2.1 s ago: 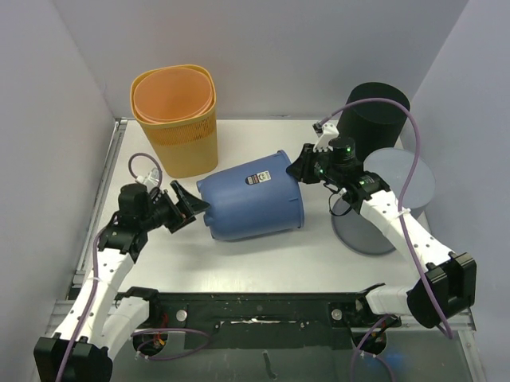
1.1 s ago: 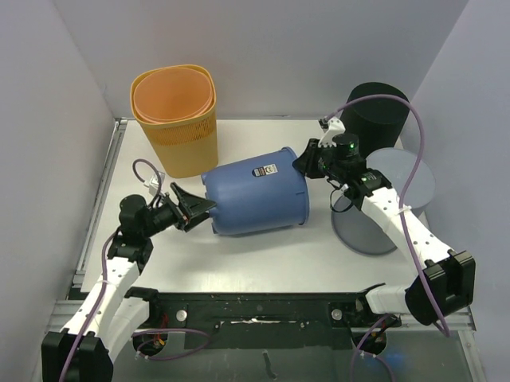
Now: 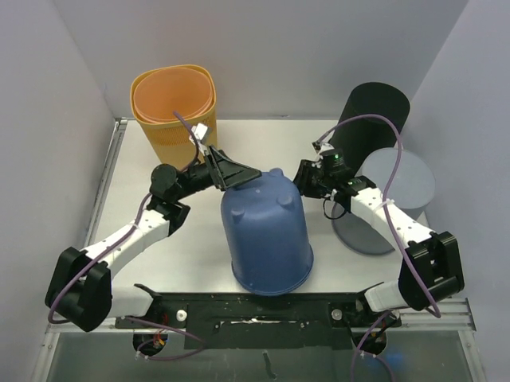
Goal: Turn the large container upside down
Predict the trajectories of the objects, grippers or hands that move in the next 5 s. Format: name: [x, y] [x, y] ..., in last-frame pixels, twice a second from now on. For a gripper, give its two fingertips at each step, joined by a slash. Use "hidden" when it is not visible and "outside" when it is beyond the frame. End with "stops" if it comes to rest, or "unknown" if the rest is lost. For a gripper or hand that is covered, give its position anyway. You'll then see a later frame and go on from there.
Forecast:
blue bucket: [267, 234] [227, 230] [224, 230] [224, 230] [247, 206] [299, 173] stops
robot's left gripper: [261, 173]/[259, 172] [269, 172]/[266, 172] [226, 123]/[231, 124] [149, 157]/[168, 140] [147, 173]/[167, 155] [147, 144]/[171, 130] [133, 99]/[159, 92] [170, 90]/[191, 91] [193, 96]/[212, 99] [209, 103]/[211, 103] [213, 106]/[213, 106]
robot's right gripper: [290, 189]/[297, 190] [291, 177]/[306, 179] [251, 184]/[270, 171] [187, 228]/[202, 196] [222, 202]/[240, 176] [255, 164]/[276, 144] [241, 166]/[263, 141] [257, 180]/[278, 155] [259, 179]/[281, 153] [251, 196]/[279, 183] [283, 198]/[298, 194]

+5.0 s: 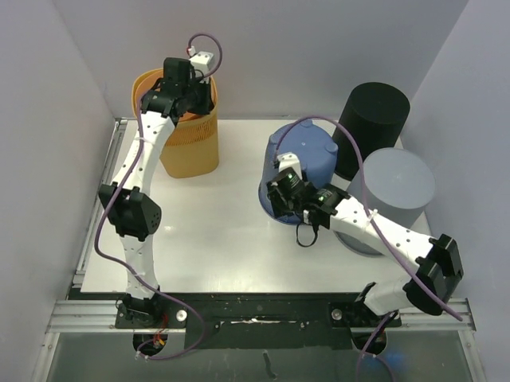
blue bucket: [299, 173] [294, 143] [289, 125] [283, 117] stops
orange capybara bucket: [178, 115] [177, 118] [166, 108] [149, 91] [115, 47] [223, 72] [251, 130] [273, 191] [282, 211] stops
yellow mesh bin: [179, 123] [178, 128] [175, 132] [171, 137] stops
robot's left gripper: [213, 106]/[213, 106] [211, 108]/[211, 108] [202, 107]/[202, 107] [182, 76]/[182, 76] [148, 34]/[148, 34] [217, 62]/[217, 62] [280, 152]/[280, 152] [273, 179]/[273, 179] [263, 186]/[269, 184] [251, 184]/[265, 186] [249, 190]/[261, 194]
robot's right gripper: [279, 205]/[294, 201] [292, 148]/[310, 146] [274, 127]/[294, 126] [260, 130]/[284, 127] [282, 125]/[308, 125] [348, 116]/[380, 123] [360, 131]/[394, 138] [339, 138]/[371, 142] [308, 157]/[335, 162] [307, 185]/[332, 191] [315, 205]/[340, 212]

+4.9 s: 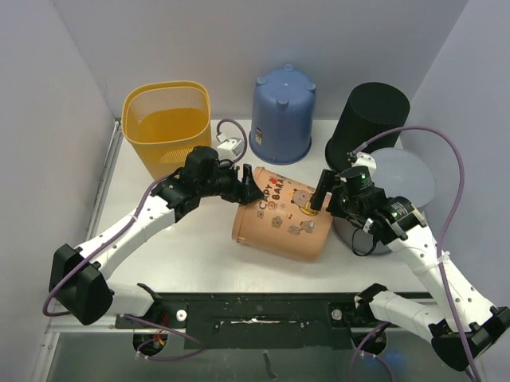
orange capybara bucket: [283, 214] [279, 213] [278, 212] [278, 212] [277, 211] [276, 208] [279, 201] [283, 190] [281, 180] [271, 171] [267, 168]
robot's left gripper: [248, 190]/[263, 195] [248, 190]/[258, 193] [241, 187]/[257, 194] [242, 188]/[251, 191] [241, 187]/[246, 189] [242, 183]/[246, 184] [240, 176]/[243, 176] [240, 196]/[240, 196] [243, 205]/[243, 205] [239, 202]/[239, 202] [227, 198]/[235, 198]
robot's right gripper: [312, 199]/[337, 206] [312, 209]/[336, 217] [311, 209]/[335, 218] [310, 208]/[334, 218] [304, 209]/[326, 220] [300, 208]/[321, 217] [296, 200]/[319, 205] [287, 180]/[310, 183] [274, 177]/[297, 178] [269, 161]/[293, 161] [275, 162]/[301, 164]

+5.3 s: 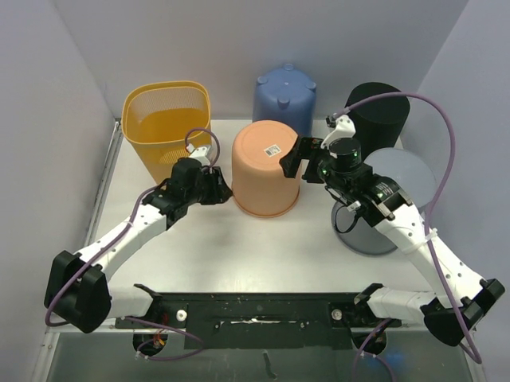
orange capybara bucket: [266, 169] [286, 168] [297, 170] stops
yellow mesh bin: [171, 137] [171, 137] [171, 137] [171, 137] [171, 137] [169, 139] [168, 143] [179, 147] [181, 154] [174, 162] [184, 153]
robot's left gripper: [223, 193]/[231, 192] [254, 180]/[262, 180] [242, 163]/[254, 167] [180, 111]/[205, 110] [200, 127]/[209, 128] [201, 128]/[208, 129] [208, 128]/[208, 128] [210, 117]/[211, 118] [165, 136]/[165, 136] [154, 154]/[154, 154] [161, 177]/[168, 163]
robot's right gripper: [282, 160]/[308, 163] [297, 158]/[325, 163] [300, 158]/[328, 162] [295, 157]/[323, 161] stops

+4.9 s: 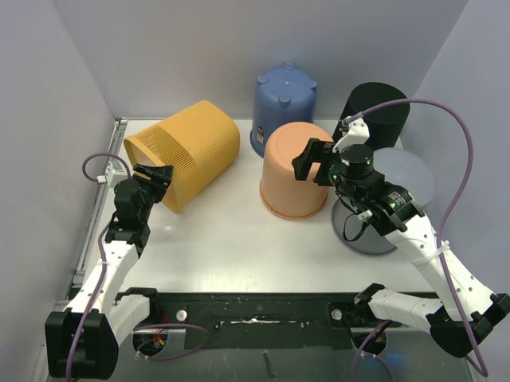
yellow mesh bin: [185, 154] [182, 152] [182, 152] [182, 151] [186, 147] [189, 141] [194, 138] [199, 142] [200, 146] stops
robot's left gripper: [165, 177]/[170, 167] [149, 169]/[155, 152] [151, 157]/[153, 149] [152, 148]/[152, 148] [158, 140]/[157, 140] [159, 145]/[159, 145] [157, 143]/[156, 142] [161, 147]/[160, 147] [161, 152]/[161, 152] stops
robot's right gripper: [295, 160]/[322, 163] [296, 161]/[323, 163] [299, 162]/[327, 164] [299, 162]/[328, 164] [296, 163]/[324, 165] [285, 157]/[312, 156] [270, 144]/[298, 142] [261, 126]/[287, 124] [244, 117]/[267, 116] [227, 122]/[245, 121] [227, 121]/[245, 119]

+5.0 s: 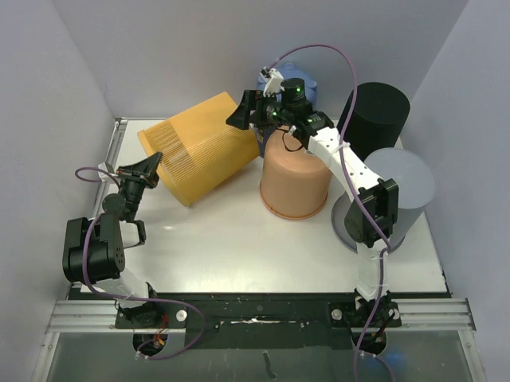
yellow mesh bin: [200, 148] [199, 146] [204, 138] [203, 142] [206, 144] [209, 147] [213, 146] [204, 152] stops
robot's left gripper: [161, 153]/[160, 153] [158, 153]/[158, 153] [159, 151]/[159, 151] [170, 162]/[168, 159] [177, 179]/[172, 171] [179, 184]/[175, 174] [172, 184]/[174, 171] [160, 193]/[170, 180] [123, 140]/[142, 129] [158, 119]/[182, 114] [157, 131]/[182, 126]
robot's right gripper: [226, 121]/[244, 119] [224, 118]/[241, 116] [216, 107]/[232, 100] [213, 115]/[230, 107] [195, 127]/[210, 115] [190, 137]/[205, 122] [191, 135]/[207, 120] [190, 153]/[205, 139] [220, 137]/[245, 123] [332, 143]/[364, 147] [369, 149]/[402, 163]

